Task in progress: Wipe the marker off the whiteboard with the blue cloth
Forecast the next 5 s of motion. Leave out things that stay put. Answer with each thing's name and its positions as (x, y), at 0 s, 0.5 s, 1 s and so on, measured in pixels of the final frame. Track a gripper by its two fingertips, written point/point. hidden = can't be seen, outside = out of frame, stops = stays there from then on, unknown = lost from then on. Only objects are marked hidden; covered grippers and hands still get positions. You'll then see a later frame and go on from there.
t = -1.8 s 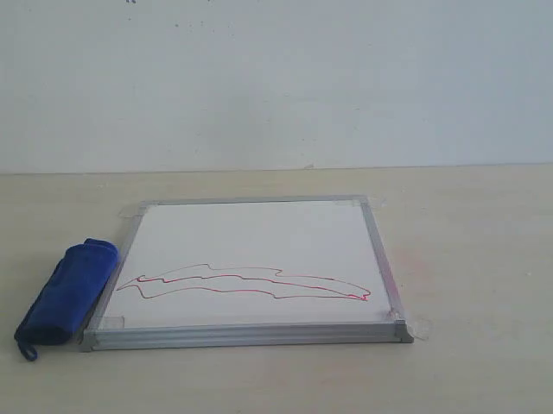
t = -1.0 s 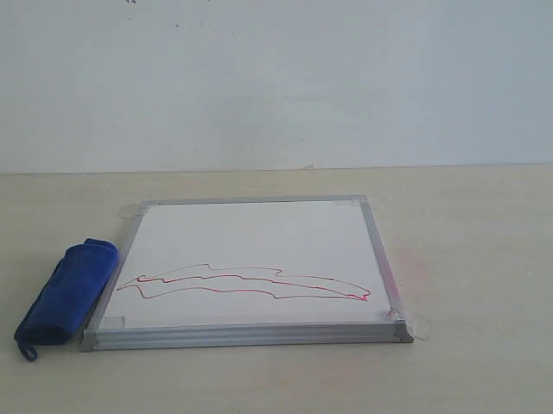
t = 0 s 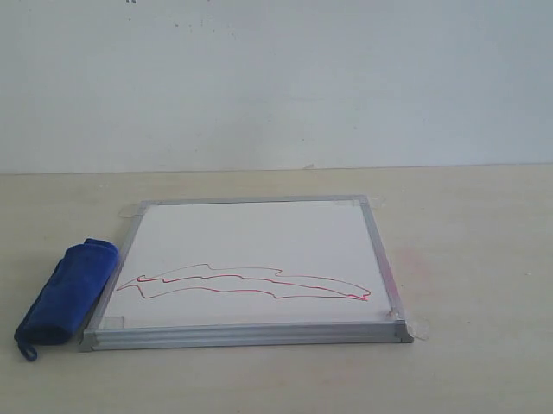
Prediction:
robot's left gripper: outside outside outside (24, 215)/(27, 215) outside/(1, 210) (33, 258)/(36, 259) (22, 228)/(75, 233) (51, 271)/(99, 274) (51, 291)/(98, 295) (62, 293)/(80, 294) (60, 291)/(78, 292)

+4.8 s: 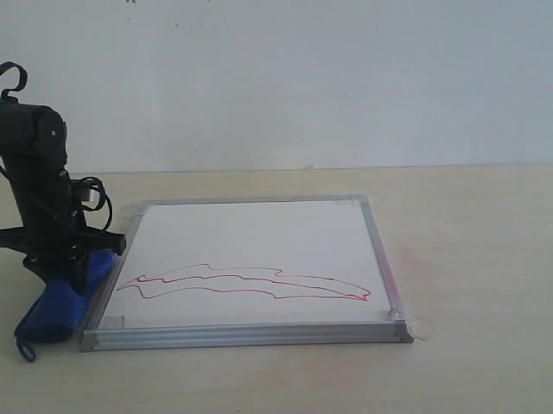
rolled blue cloth: (67, 293) (94, 279) (120, 265) (139, 255) (126, 260) (127, 269) (135, 277) (94, 273) (121, 273) (120, 274) (94, 279)
robot's left gripper: (61, 293)/(79, 294) (38, 262)/(55, 266) (102, 200)/(119, 201) (138, 256)/(153, 258) (113, 257)/(129, 261) (122, 271)/(137, 275) (160, 275)/(174, 276) (87, 269)/(103, 272) (159, 275)/(172, 276) (123, 269)/(137, 272) (106, 270)/(120, 274)

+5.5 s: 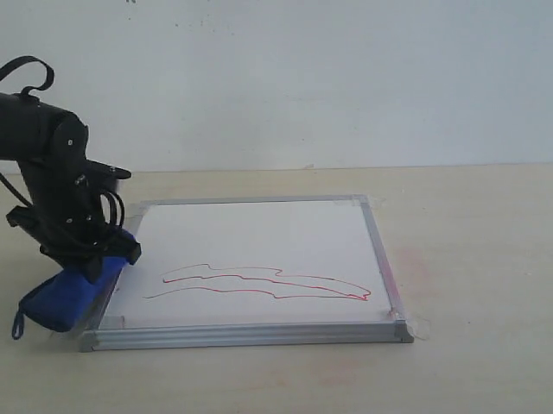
rolled blue cloth: (78, 283) (116, 281) (100, 266) (104, 258) (135, 276) (162, 270) (170, 265) (162, 254) (164, 256) (177, 259) (238, 263)
robot's left gripper: (85, 271)/(99, 276) (115, 280)/(129, 283) (63, 267)/(78, 271) (113, 239)/(127, 241) (195, 282)/(207, 284) (119, 266)/(133, 268) (218, 269)/(230, 273) (169, 246)/(183, 247) (207, 249)/(219, 254) (156, 258)/(169, 262) (237, 262)/(249, 264)

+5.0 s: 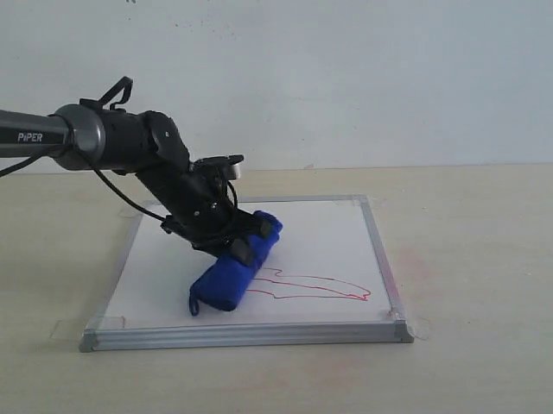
rolled blue cloth: (238, 263) (149, 265) (315, 279) (244, 261) (211, 249) (298, 258) (255, 260) (183, 241) (244, 275) (179, 278) (233, 287)
robot's left gripper: (237, 262)/(249, 264) (159, 261)/(172, 265) (322, 277)/(336, 281) (190, 258)/(202, 263) (214, 237)/(226, 239) (317, 258)/(330, 262) (248, 250)/(260, 257) (183, 230)/(196, 235) (252, 265)/(263, 271) (178, 272)/(190, 277) (260, 289)/(272, 296)

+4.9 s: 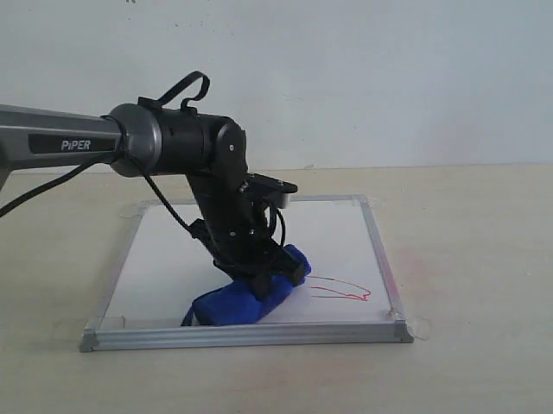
rolled blue cloth: (251, 291) (157, 270) (222, 269) (248, 264) (247, 260) (313, 273) (272, 263) (314, 268) (370, 279) (342, 269) (263, 246)
robot's left gripper: (258, 290)/(270, 297) (170, 259)/(181, 267) (224, 262)/(236, 266) (288, 270)/(300, 275) (250, 253)/(262, 257) (379, 292)/(393, 299) (297, 263)/(309, 270) (337, 270)/(349, 276) (411, 296)/(425, 304) (326, 258)/(339, 263) (269, 239)/(280, 243)

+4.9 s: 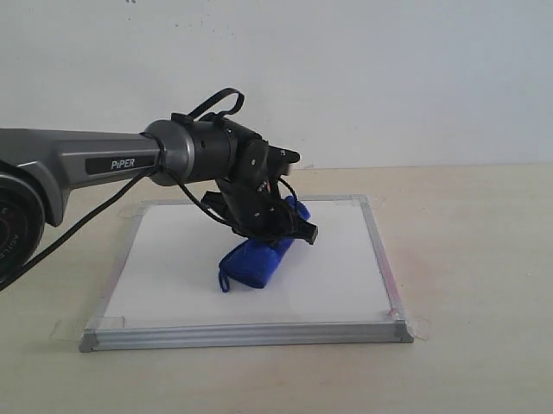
rolled blue cloth: (264, 245) (259, 249) (334, 208) (399, 187) (418, 235) (403, 234) (401, 242) (399, 247) (400, 248) (401, 250) (402, 253)
robot's left gripper: (270, 240)/(282, 244) (266, 243)/(278, 248) (340, 242)/(354, 240) (401, 171)/(411, 160) (415, 231)/(425, 221) (400, 228)/(410, 219) (397, 240)/(407, 231) (397, 240)/(407, 231) (396, 240)/(407, 231) (392, 244)/(416, 222) (387, 225)/(412, 201)

